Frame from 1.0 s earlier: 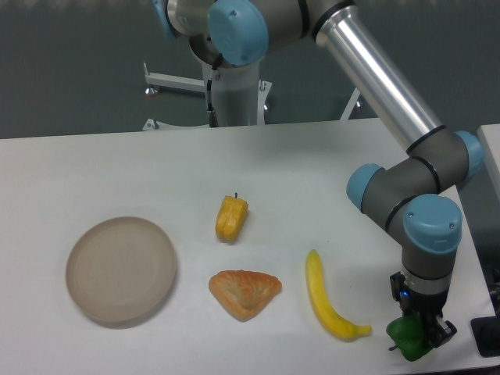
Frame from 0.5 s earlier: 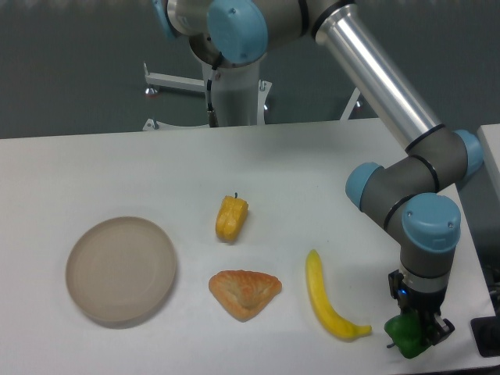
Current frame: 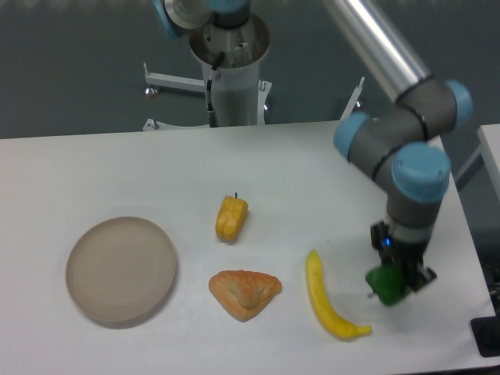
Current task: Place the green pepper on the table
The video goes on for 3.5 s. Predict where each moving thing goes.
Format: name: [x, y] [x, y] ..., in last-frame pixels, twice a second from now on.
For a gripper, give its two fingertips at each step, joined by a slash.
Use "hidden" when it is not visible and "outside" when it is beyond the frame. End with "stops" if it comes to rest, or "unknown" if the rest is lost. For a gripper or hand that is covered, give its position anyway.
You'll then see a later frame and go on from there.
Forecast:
green pepper: [387, 284] [374, 243] [362, 201] [353, 181] [349, 186] [350, 187] stops
gripper: [401, 289]/[389, 276] [378, 207]/[367, 196] [371, 177]/[361, 166] [364, 184]/[353, 174] [359, 188]/[348, 178] [366, 191]/[347, 176] [385, 194]/[353, 170] [381, 208]/[346, 184]

